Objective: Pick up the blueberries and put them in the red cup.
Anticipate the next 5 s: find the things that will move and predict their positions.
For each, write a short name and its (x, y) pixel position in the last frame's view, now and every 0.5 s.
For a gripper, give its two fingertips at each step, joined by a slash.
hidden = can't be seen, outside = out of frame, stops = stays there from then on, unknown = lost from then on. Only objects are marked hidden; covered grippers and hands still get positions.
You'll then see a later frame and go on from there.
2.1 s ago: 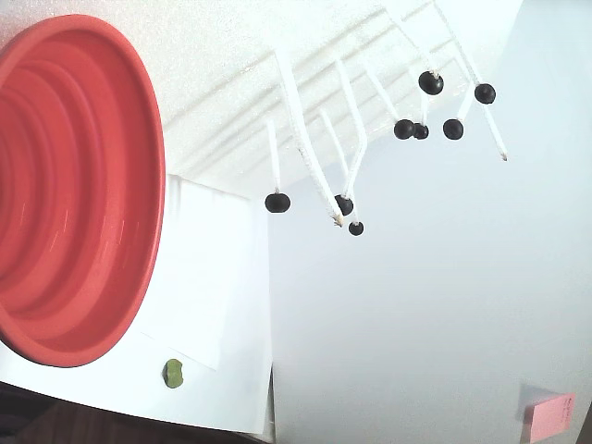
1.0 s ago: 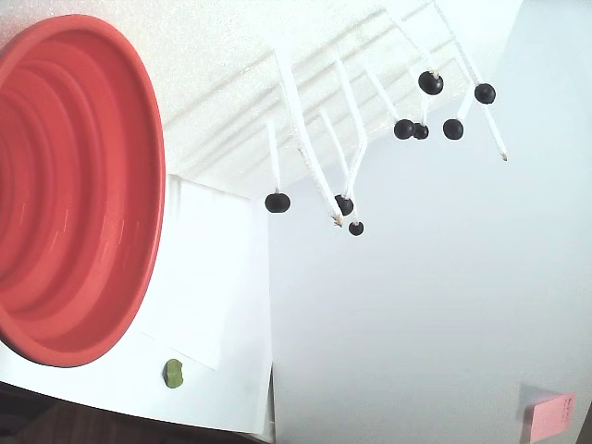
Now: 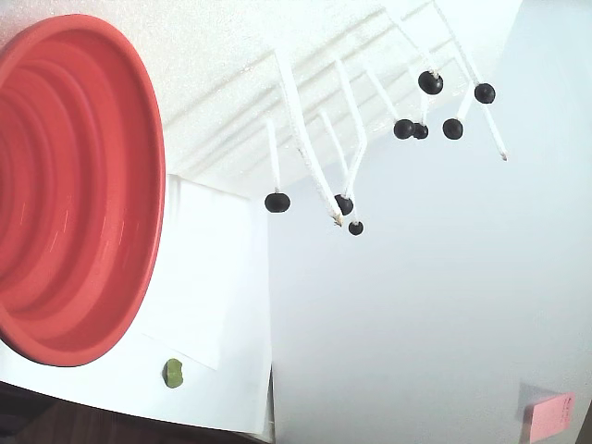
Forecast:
black gripper with pink fingertips: outside outside outside outside (557, 335)/(547, 363) (525, 282)/(522, 314) (531, 231)/(530, 266) (531, 186)/(531, 223) (513, 145)/(516, 184) (506, 118)/(510, 160) (505, 95)/(509, 138)

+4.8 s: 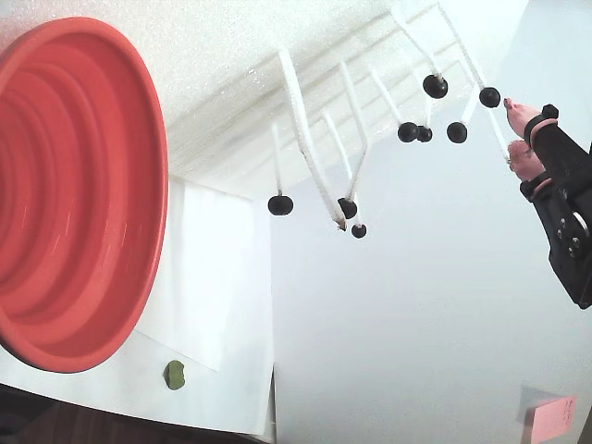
black gripper with pink fingertips: (508, 103)/(512, 145) (501, 84)/(506, 127) (494, 75)/(499, 118) (486, 68)/(491, 112) (476, 66)/(482, 109) (465, 63)/(473, 105) (470, 60)/(477, 101) (475, 57)/(482, 96) (484, 64)/(490, 101) (494, 74)/(500, 108) (488, 87)/(494, 120)

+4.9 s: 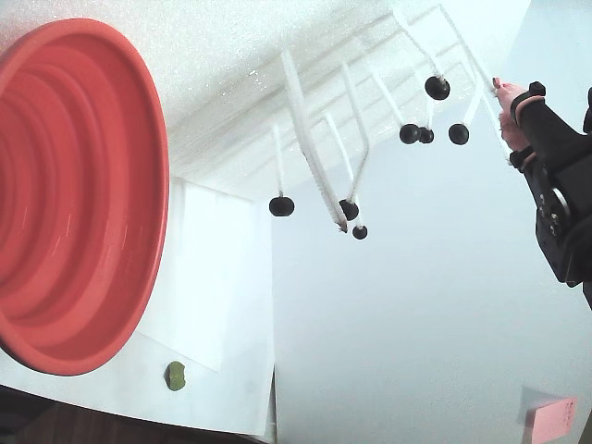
black gripper with pink fingertips: (497, 82)/(502, 115) (453, 105)/(462, 139) (410, 128)/(422, 163) (359, 154)/(376, 190) (275, 186)/(301, 221) (208, 206)/(242, 241) (245, 202)/(276, 243) (281, 199)/(311, 244) (351, 181)/(373, 225) (426, 156)/(441, 196) (433, 145)/(450, 182)

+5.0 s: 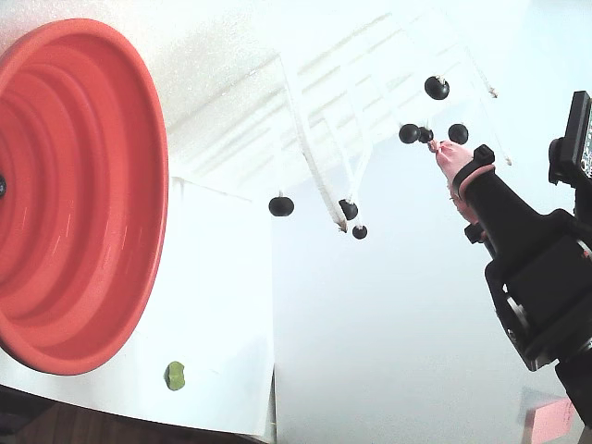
black gripper with pink fingertips: (433, 145)/(450, 182) (424, 133)/(450, 169) (418, 110)/(450, 145) (420, 90)/(454, 124) (415, 82)/(452, 114) (422, 71)/(460, 104) (404, 74)/(444, 104) (409, 69)/(447, 99) (413, 64)/(450, 95) (419, 68)/(450, 95) (419, 71)/(450, 97)

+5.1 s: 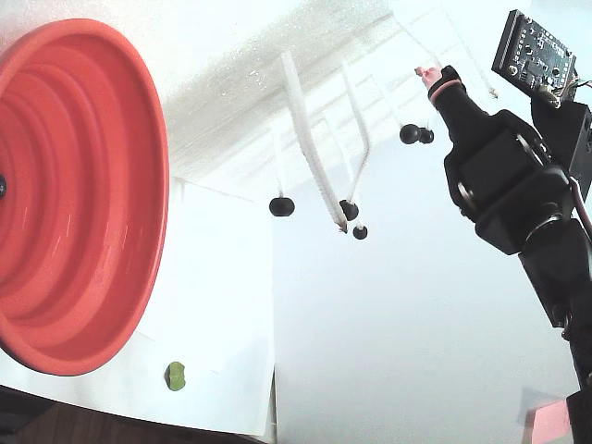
black gripper with pink fingertips: (419, 71)/(450, 97) (415, 88)/(447, 113) (419, 108)/(449, 134) (404, 127)/(432, 155) (383, 142)/(412, 171) (327, 165)/(364, 191) (250, 196)/(300, 214) (224, 213)/(283, 231) (233, 220)/(298, 244) (306, 227)/(354, 256) (371, 235)/(404, 266)

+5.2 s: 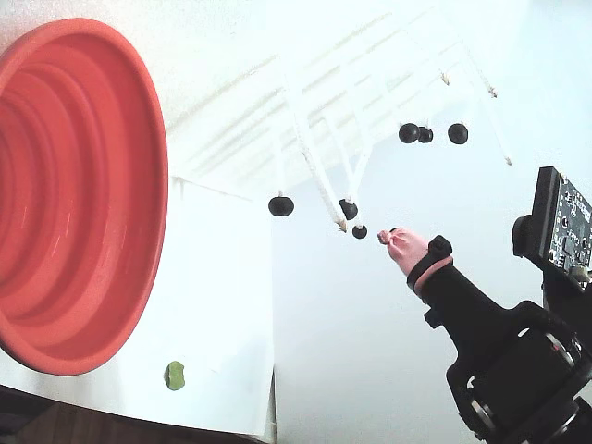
black gripper with pink fingertips: (384, 238)/(413, 268) (404, 231)/(431, 259) (384, 239)/(414, 261) (352, 254)/(387, 269) (353, 233)/(381, 249) (342, 220)/(373, 235) (339, 209)/(369, 224) (336, 197)/(366, 213) (327, 193)/(358, 208) (319, 195)/(349, 209) (315, 199)/(341, 212)

